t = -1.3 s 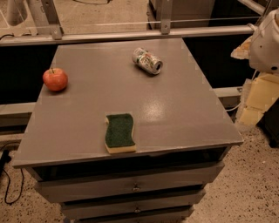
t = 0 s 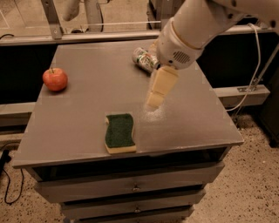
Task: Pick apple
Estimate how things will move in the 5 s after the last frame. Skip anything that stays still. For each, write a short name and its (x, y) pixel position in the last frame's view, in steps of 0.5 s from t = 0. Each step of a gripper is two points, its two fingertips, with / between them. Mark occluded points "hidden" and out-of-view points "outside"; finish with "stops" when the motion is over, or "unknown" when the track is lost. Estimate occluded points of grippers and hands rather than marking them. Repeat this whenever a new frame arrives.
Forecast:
red apple: (55, 79) (55, 79) (55, 79) (55, 79) (55, 79) (55, 79) (55, 79) (55, 79) (54, 79) (59, 75) (70, 73)
robot gripper with yellow fingers: (151, 108)/(149, 50) (126, 101)/(132, 44) (125, 101)/(131, 44) (100, 101)/(114, 51) (68, 99)/(88, 56) (49, 96)/(72, 58) (40, 96)/(64, 63) (37, 97)/(61, 67) (43, 89)/(57, 71) (48, 84)/(62, 65) (59, 83)/(73, 62)

